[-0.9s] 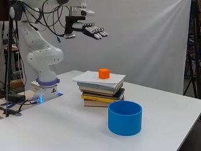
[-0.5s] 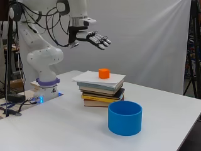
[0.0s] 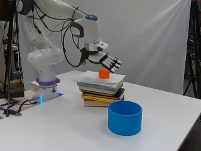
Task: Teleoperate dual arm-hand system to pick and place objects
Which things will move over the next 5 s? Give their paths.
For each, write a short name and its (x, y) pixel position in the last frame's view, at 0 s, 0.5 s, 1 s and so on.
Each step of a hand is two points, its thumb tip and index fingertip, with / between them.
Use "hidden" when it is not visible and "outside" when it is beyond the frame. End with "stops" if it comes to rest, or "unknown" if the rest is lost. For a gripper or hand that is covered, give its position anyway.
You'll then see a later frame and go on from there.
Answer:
orange cube: (104, 74) (102, 74) (94, 76) (94, 76) (94, 76) (94, 76) (97, 73) (113, 60) (122, 81) (125, 96) (127, 107)
five-fingered robot hand: (111, 65)/(121, 63) (110, 68)/(120, 66) (107, 66)/(116, 64) (99, 63)/(109, 63) (96, 68)/(105, 69) (95, 68)/(103, 68) (98, 71)/(105, 69) (114, 58)/(121, 55) (124, 78)/(134, 81) (124, 71)/(135, 75) (122, 55)/(133, 57)

